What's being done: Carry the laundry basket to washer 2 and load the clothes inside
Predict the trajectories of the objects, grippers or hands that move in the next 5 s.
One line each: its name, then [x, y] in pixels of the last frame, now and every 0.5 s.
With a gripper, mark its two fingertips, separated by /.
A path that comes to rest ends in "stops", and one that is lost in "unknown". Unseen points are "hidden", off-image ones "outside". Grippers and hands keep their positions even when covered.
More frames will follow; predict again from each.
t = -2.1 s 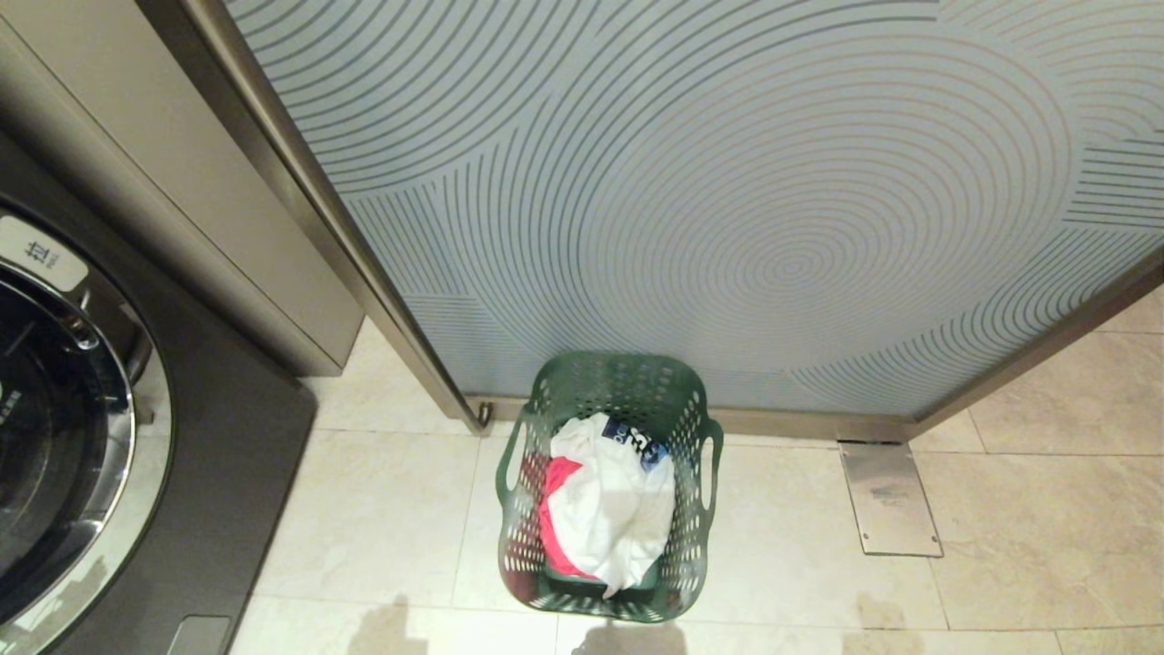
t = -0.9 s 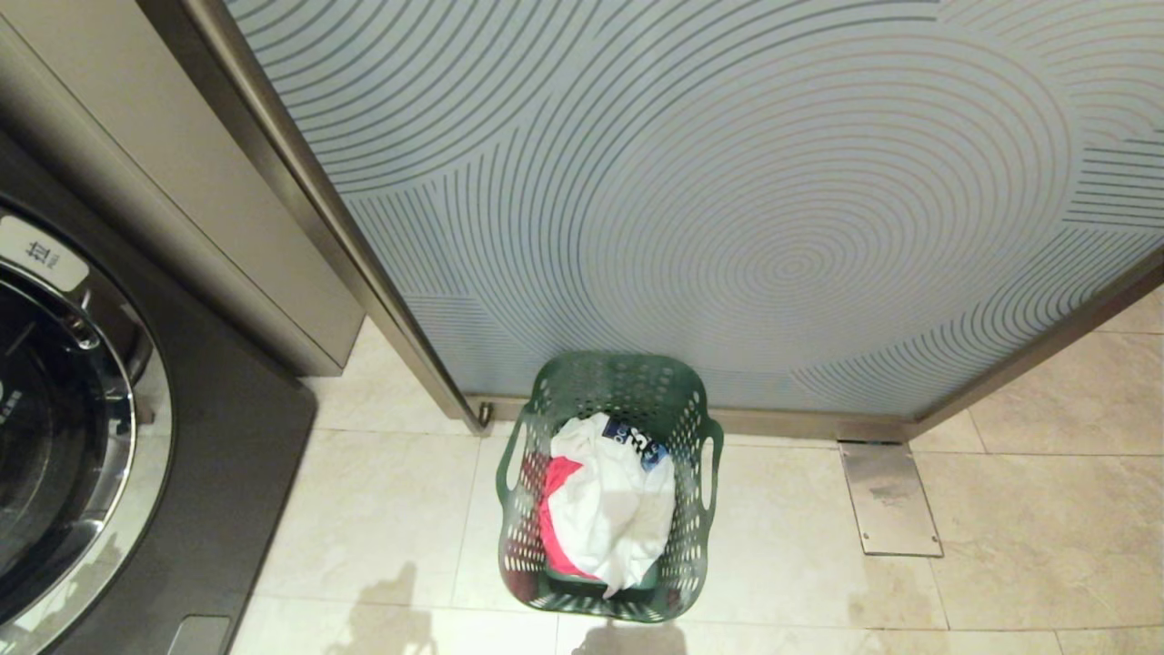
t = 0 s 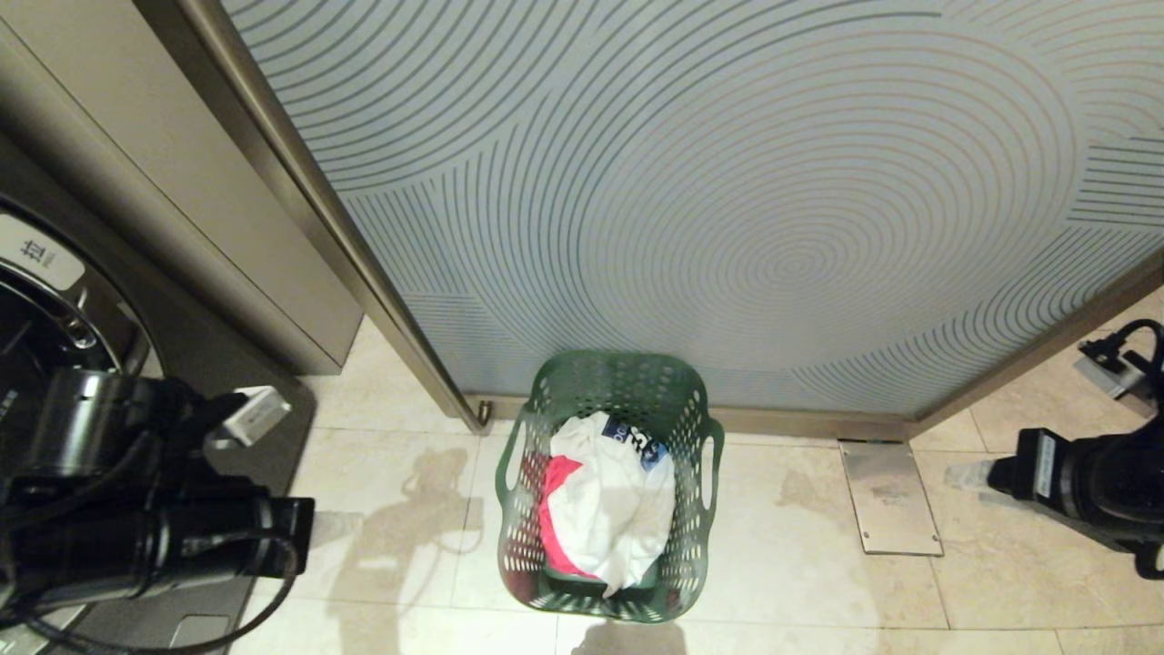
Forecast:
green laundry basket with clothes: [609, 486] [609, 486] [609, 486] [609, 486] [609, 486] [609, 486] [609, 486] [610, 486] [616, 488] [627, 492] [637, 493]
robot's left gripper: [328, 520]/[360, 523] [385, 506]/[447, 508] [443, 488]/[510, 493] [488, 469]/[555, 471] [511, 444]/[575, 447] [522, 457]/[585, 453] [535, 445]/[597, 436] [528, 449]/[591, 439] [542, 455]/[605, 441] [554, 466]/[617, 450] [562, 466]/[625, 450]
robot's right gripper: [950, 470]/[984, 487] [793, 447]/[845, 477] [721, 445]/[775, 474] [713, 448]/[771, 480] [712, 437]/[772, 471] [692, 427]/[745, 459] [695, 436]/[746, 467] [687, 429]/[735, 460] [684, 428]/[732, 459] [683, 422]/[730, 453] [680, 421]/[724, 451]

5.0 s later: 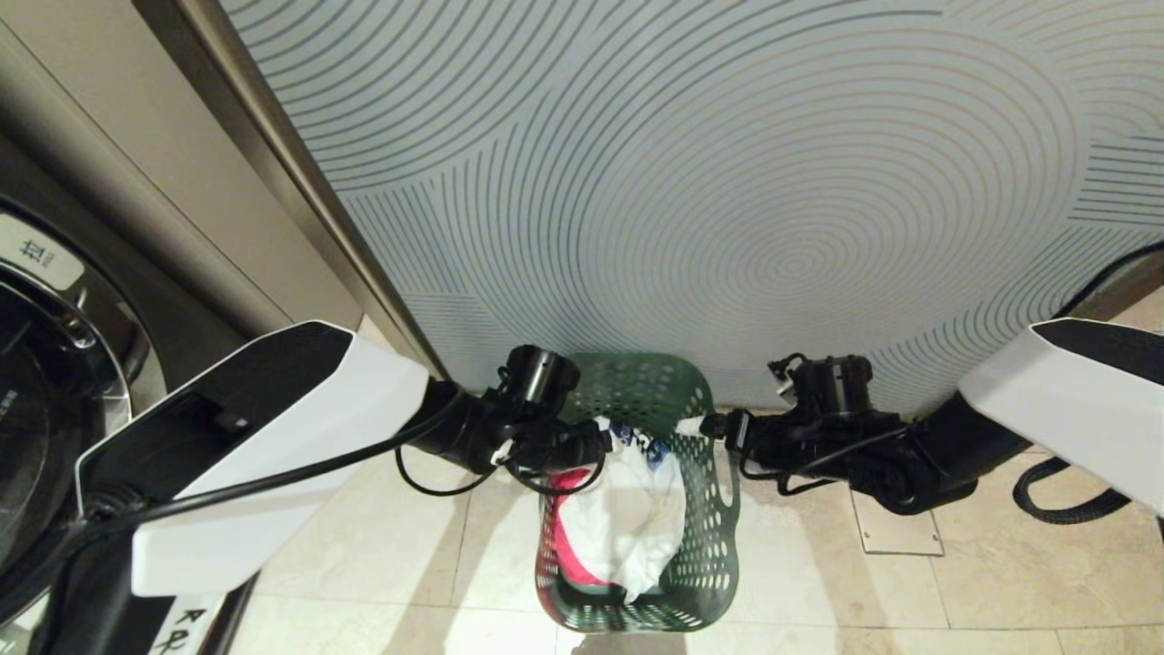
green laundry basket with clothes: [637, 493] [640, 495] [649, 497] [652, 499] [653, 499] [656, 500] [661, 502] [675, 505] [685, 506] [696, 503] [715, 496]
robot's left gripper: [562, 466]/[625, 450] [567, 464]/[630, 448] [572, 469]/[636, 452] [574, 471]/[638, 455] [575, 471]/[639, 454] [581, 471]/[646, 455] [586, 476]/[651, 461] [603, 476]/[631, 470] [617, 470]/[623, 469] [633, 448]/[639, 445] [642, 430]/[647, 426]
robot's right gripper: [680, 421]/[724, 451] [688, 434]/[731, 464] [696, 420]/[736, 449] [696, 411]/[730, 447] [698, 416]/[727, 452] [699, 417]/[728, 452] [698, 417]/[728, 451] [707, 429]/[720, 444] [711, 438]/[714, 441] [723, 425]/[726, 428] [755, 416]/[758, 420]

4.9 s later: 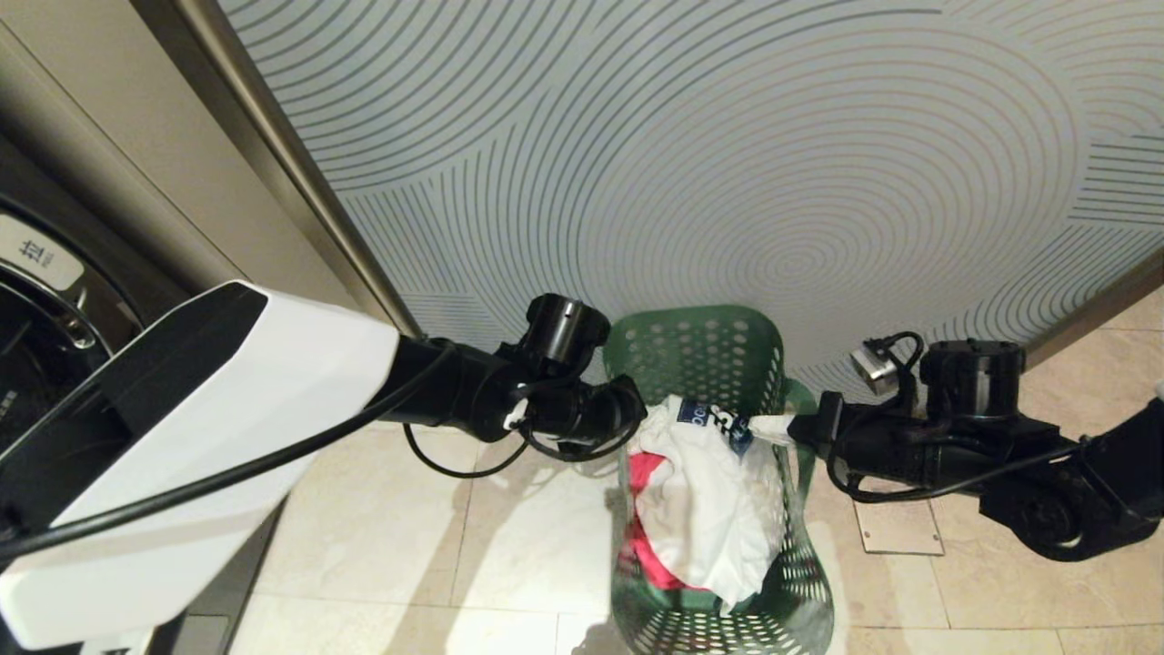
green laundry basket with clothes: [713, 497] [725, 495] [720, 499] [708, 502] [702, 519] [707, 521] [711, 523] [711, 526] [711, 529] stops
robot's left gripper: [641, 431]/[647, 428] [650, 428]/[656, 425] [646, 427]/[652, 423] [641, 420]/[648, 416] [648, 427]/[654, 423] [657, 431]/[663, 427] [664, 432]/[671, 429] [668, 435]/[674, 431] stops
robot's right gripper: [752, 417]/[755, 421] [767, 410]/[770, 415] [764, 408]/[767, 412] [748, 411]/[750, 415] [748, 426]/[751, 430] [747, 430]/[750, 434] [748, 430]/[751, 434] [747, 431]/[750, 435] [747, 439]/[751, 443] stops

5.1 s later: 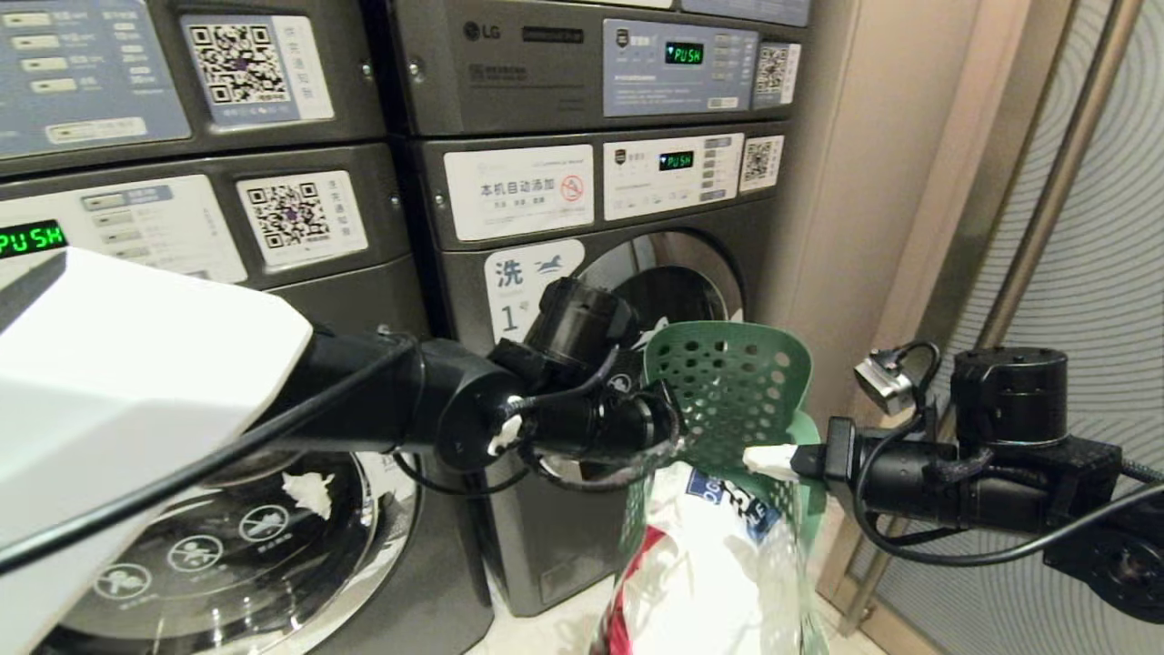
green laundry basket with clothes: [718, 533] [722, 541] [720, 544] [720, 548] [723, 551] [722, 555] [738, 560] [779, 560] [819, 572] stops
robot's left gripper: [675, 441]/[682, 437] [677, 443]/[684, 440] [684, 448]/[692, 444] [690, 456]/[697, 452] [694, 460]/[702, 457] [707, 464]/[714, 462] [725, 470]/[732, 467] [782, 477]/[790, 475] [825, 533]/[834, 532] [832, 561]/[841, 561] [831, 565]/[840, 565]
robot's right gripper: [748, 446]/[752, 450] [751, 459]/[754, 463] [753, 468]/[756, 472] [754, 475]/[758, 479] [760, 480]/[763, 484] [767, 489]/[771, 492] [775, 490]/[779, 494] [810, 500]/[814, 503] [846, 504]/[850, 509] [857, 516]/[862, 521] [853, 521]/[858, 526]

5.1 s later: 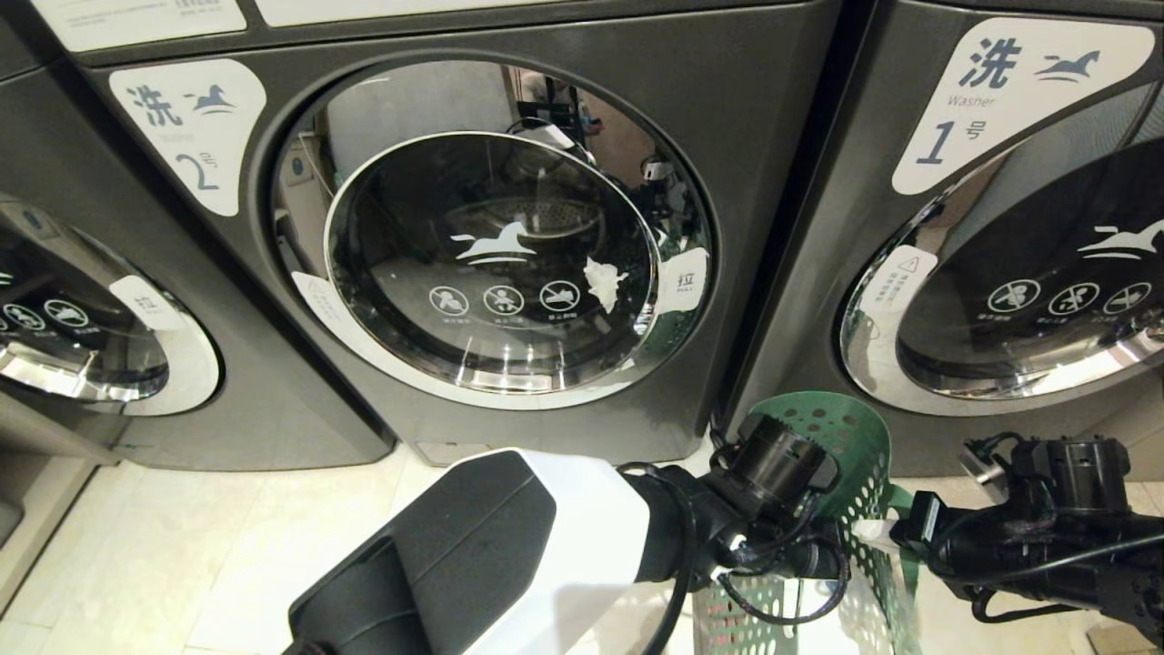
green laundry basket with clothes: [809, 568] [809, 565] [807, 560] [806, 559] [801, 559] [795, 560] [797, 556] [796, 553] [799, 551] [813, 547] [829, 539]
robot's left gripper: [831, 565]/[840, 565] [832, 563]/[841, 563] [836, 563]/[845, 564] [835, 569]/[845, 571] [806, 566]/[873, 574] [750, 575]/[835, 588] [679, 559]/[761, 573] [674, 549]/[759, 563] [679, 530]/[769, 542] stops
robot's right gripper: [853, 523]/[857, 528] [854, 527]/[858, 532] [856, 531]/[860, 536] [856, 531]/[860, 536] [857, 529]/[861, 533] [872, 529]/[877, 534] [874, 520]/[879, 523] [874, 525]/[879, 528] [896, 534]/[901, 538] [891, 524]/[897, 527] [888, 484]/[893, 487]

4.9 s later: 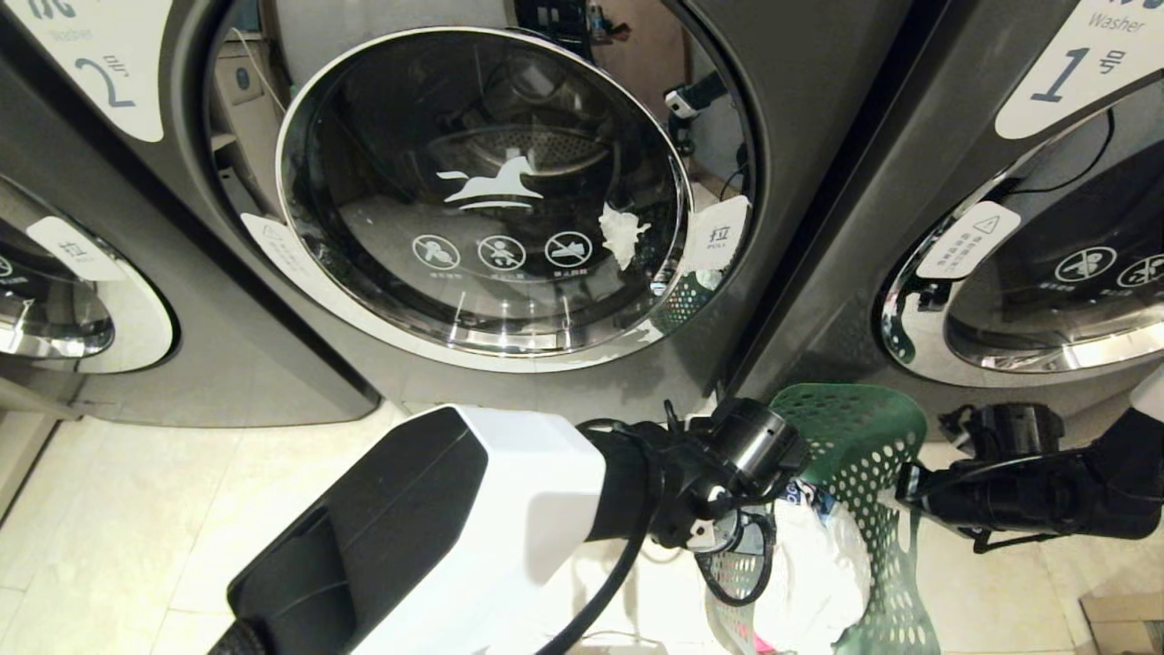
green laundry basket with clothes: [824, 542] [843, 529] stops
robot's left gripper: [681, 524]/[771, 535] [679, 522]/[769, 532] [679, 523]/[769, 533] [673, 501]/[764, 507] [642, 441]/[697, 438] [642, 383]/[645, 382] [502, 326]/[506, 325] [104, 422]/[109, 420] outside outside outside
robot's right gripper: [884, 493]/[889, 496] [905, 479]/[910, 481] [897, 486]/[932, 501] [912, 477]/[973, 504] [961, 465]/[1020, 490] [1020, 483]/[1023, 485] [1138, 508]/[1143, 507] outside outside outside outside

